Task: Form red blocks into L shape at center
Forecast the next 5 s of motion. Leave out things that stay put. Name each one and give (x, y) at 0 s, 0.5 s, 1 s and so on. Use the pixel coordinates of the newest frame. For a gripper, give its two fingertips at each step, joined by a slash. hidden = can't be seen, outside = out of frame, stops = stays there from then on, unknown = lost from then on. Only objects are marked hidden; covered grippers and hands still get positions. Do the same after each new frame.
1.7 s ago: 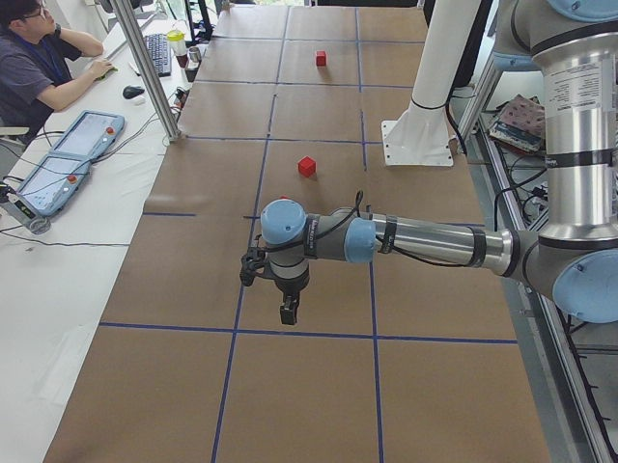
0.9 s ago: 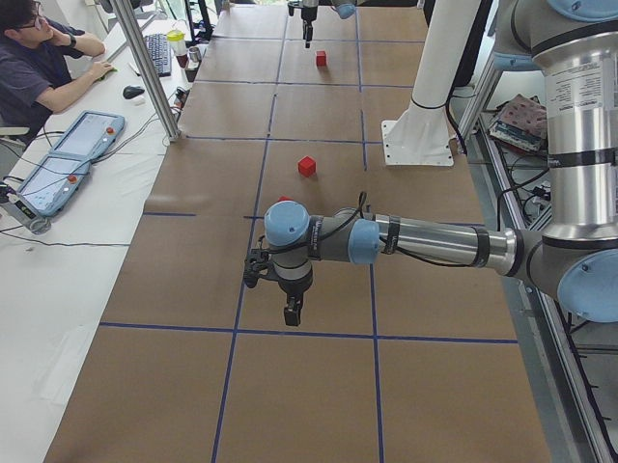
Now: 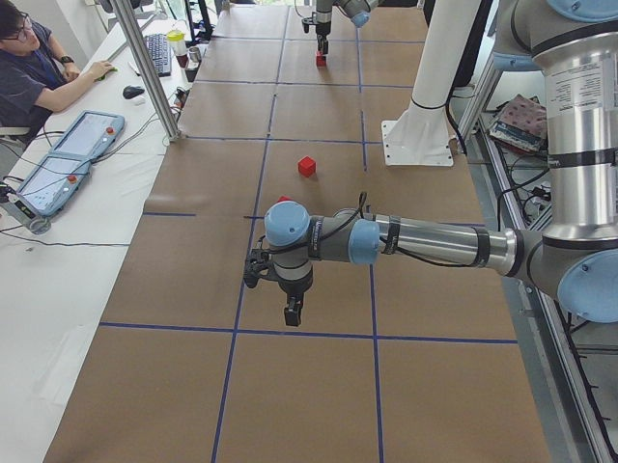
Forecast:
red block: (321, 59) (314, 62) (307, 65) (304, 92) (302, 120) (305, 130) (309, 137) stops
robot's left gripper: (296, 322)/(303, 289) (296, 322)/(303, 289) (296, 322)/(303, 289) (295, 321)/(302, 289) (295, 320)/(301, 288) (295, 321)/(301, 289) (295, 322)/(302, 289) (296, 322)/(302, 289) (294, 320)/(301, 288) (263, 293)/(274, 264) (243, 259)/(259, 233)
robot's right gripper: (323, 63)/(319, 54) (323, 65)/(321, 60) (310, 70)/(308, 65) (303, 90)/(302, 84) (302, 124)/(302, 117) (307, 139)/(308, 131) (310, 141)/(311, 134) (310, 143)/(311, 131) (304, 136)/(305, 123) (284, 111)/(285, 99) (268, 70)/(266, 59)

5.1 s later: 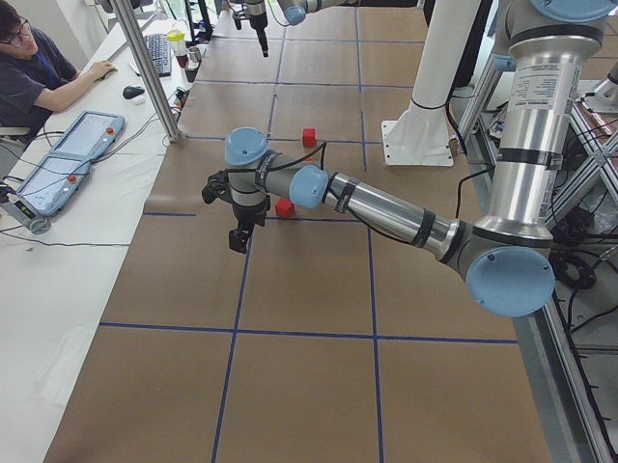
red block: hidden hidden (306, 167) (306, 167) (306, 167) (303, 164) (299, 160) (295, 157) (286, 144) (287, 138) (290, 134)
robot's left gripper: (243, 251)/(260, 227) (253, 203)/(273, 185) (270, 174)/(290, 161) (288, 166)/(306, 155) (293, 169)/(309, 157) (301, 172)/(316, 159) (302, 173)/(312, 164) (294, 166)/(300, 157) (284, 152)/(287, 143) (282, 141)/(283, 133) (289, 142)/(291, 134)
robot's right gripper: (267, 60)/(263, 49) (280, 24)/(274, 15) (311, 3)/outside outside stops

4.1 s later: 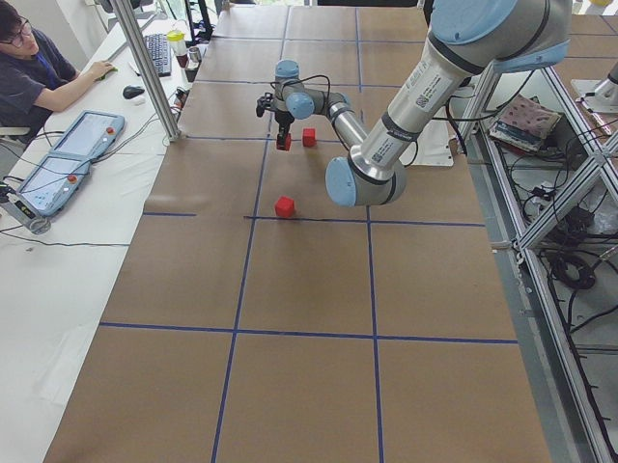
red block: (284, 142) (287, 137) (291, 134) (293, 136) (295, 136) stops
robot's left gripper: (282, 150)/(285, 141) (283, 141)/(285, 133) (290, 142)/(292, 134) (293, 143)/(294, 135) (295, 144)/(296, 136) (297, 144)/(298, 136) (298, 145)/(299, 136) (298, 145)/(299, 137) (298, 146)/(299, 137) (296, 143)/(298, 129) (291, 134)/(292, 120)

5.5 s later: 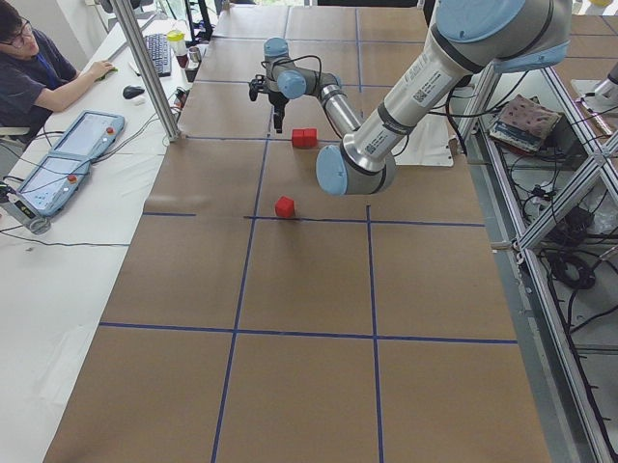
red block: (284, 207) (284, 207) (284, 207) (284, 207) (285, 205) (286, 202) (286, 196) (284, 173) (285, 158) (289, 153) (293, 148)
robot's left gripper: (279, 134)/(282, 119) (267, 165)/(277, 149) (264, 194)/(276, 177) (267, 204)/(279, 187) (278, 209)/(289, 192) (282, 211)/(292, 195) (283, 202)/(288, 192) (283, 180)/(281, 169) (290, 159)/(280, 151) (294, 147)/(282, 144) (301, 147)/(289, 144)

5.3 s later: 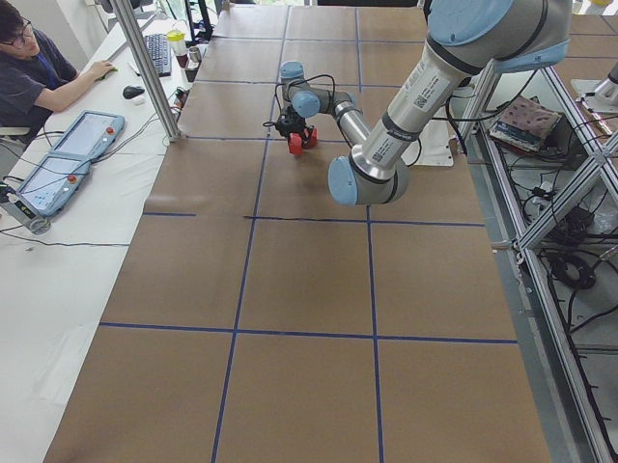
robot's left gripper: (303, 148)/(291, 145) (302, 147)/(290, 145) (303, 146)/(290, 145) (304, 146)/(291, 146) (305, 146)/(292, 146) (304, 146)/(291, 146) (304, 146)/(291, 145) (304, 145)/(291, 145) (304, 146)/(291, 145) (309, 145)/(289, 141) (309, 136)/(288, 131)

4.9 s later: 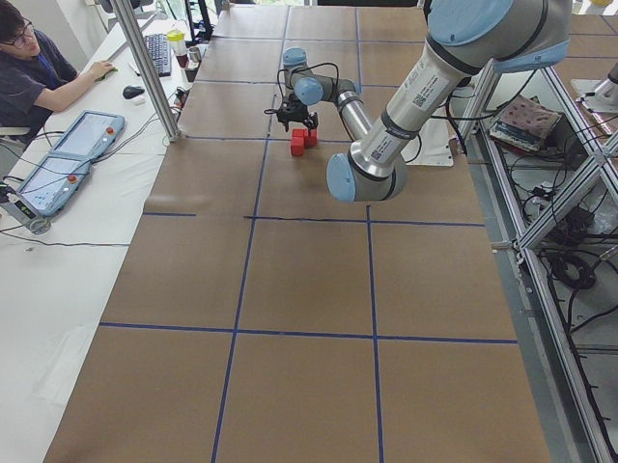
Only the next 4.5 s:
robot's left gripper: (309, 137)/(288, 133) (304, 146)/(286, 137) (288, 192)/(279, 175) (258, 262)/(264, 236) (264, 311)/(271, 279) (281, 311)/(288, 278) (279, 310)/(288, 277) (285, 316)/(293, 284) (297, 326)/(303, 293) (300, 329)/(305, 295)

